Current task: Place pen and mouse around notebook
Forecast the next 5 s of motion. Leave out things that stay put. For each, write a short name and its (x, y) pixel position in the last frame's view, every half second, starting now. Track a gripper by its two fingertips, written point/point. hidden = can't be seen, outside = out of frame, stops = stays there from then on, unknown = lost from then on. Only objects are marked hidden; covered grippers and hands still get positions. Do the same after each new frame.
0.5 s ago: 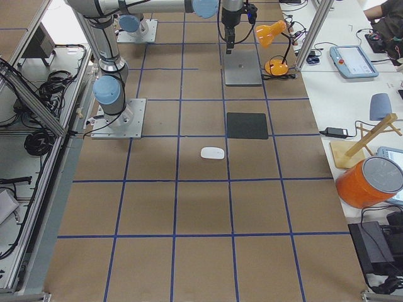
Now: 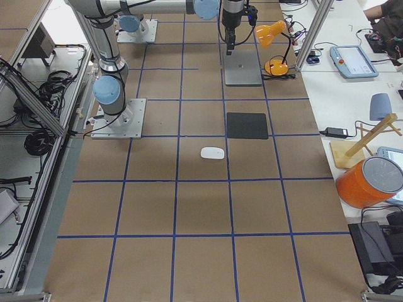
white computer mouse: (212, 153) (212, 153) (212, 153) (212, 153) (212, 153) (213, 153) (214, 152) (225, 141) (236, 132) (246, 125) (249, 123)
pink pen: hidden hidden hidden (203, 12) (203, 12) (204, 12) (206, 10) (210, 11) (210, 29) (208, 50) (206, 61)
left gripper: outside outside outside (205, 10)/(205, 6) (205, 13)/(205, 9) (206, 14)/(206, 10) (208, 12)/(208, 9) (213, 13)/(211, 9) (213, 30)/(209, 27) (211, 49)/(206, 48) (212, 54)/(205, 53)
right gripper: (229, 55)/(229, 47) (224, 91)/(224, 82) (219, 127)/(219, 117) (214, 155)/(215, 144) (211, 160)/(212, 147) (211, 162)/(212, 149) (214, 159)/(214, 148) (225, 148)/(225, 137) (237, 139)/(237, 128) (247, 132)/(247, 121) (250, 122)/(250, 111)

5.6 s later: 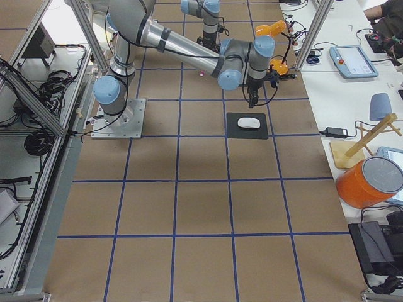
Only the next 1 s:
right gripper: (251, 108)/(251, 97) (239, 77)/(239, 67) (231, 57)/(231, 48)

